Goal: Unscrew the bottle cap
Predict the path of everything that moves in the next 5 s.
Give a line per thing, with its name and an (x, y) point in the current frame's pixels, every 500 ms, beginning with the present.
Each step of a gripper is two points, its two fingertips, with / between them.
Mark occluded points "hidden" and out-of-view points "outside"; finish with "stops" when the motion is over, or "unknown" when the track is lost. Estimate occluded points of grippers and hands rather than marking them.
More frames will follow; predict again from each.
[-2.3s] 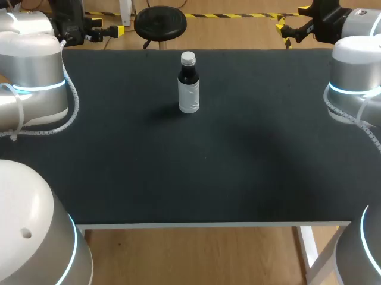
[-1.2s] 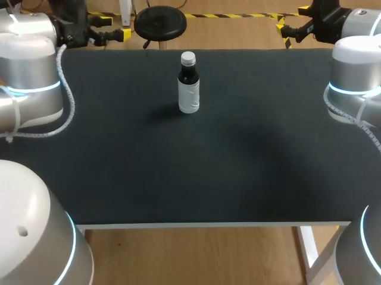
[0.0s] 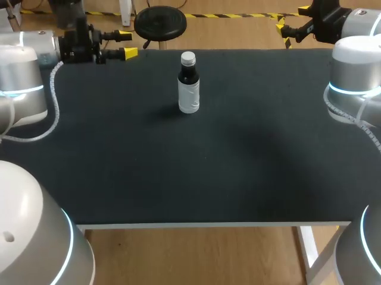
robot's left gripper: (133, 36)/(138, 49) (154, 44)/(156, 62) (167, 53)/(167, 70) (178, 54)/(176, 71) (186, 54)/(182, 71) (194, 54)/(189, 71) (198, 55)/(193, 72) (199, 55)/(194, 71) (198, 58)/(195, 67) stops

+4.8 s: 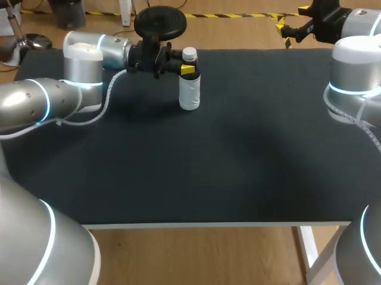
robot's right gripper: (277, 26)/(296, 11) (277, 26)/(296, 11) (277, 26)/(296, 11) (265, 23)/(284, 8) (227, 20)/(248, 6) (196, 37)/(218, 25) (182, 48)/(204, 37) (174, 52)/(196, 41) stops

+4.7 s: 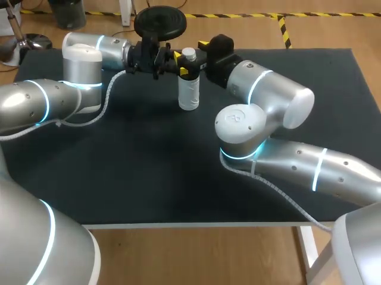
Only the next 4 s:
white bottle cap: (189, 54) (188, 54) (188, 54) (189, 53) (190, 52) (191, 52) (190, 49) (200, 38) (233, 43)
robot's right gripper: (174, 53)/(196, 43) (174, 53)/(195, 43) (179, 52)/(189, 47) (179, 52)/(188, 47) (179, 51)/(187, 46) (184, 52)/(188, 45) (183, 53)/(185, 45) (188, 40)/(188, 32) (231, 43)/(230, 36)

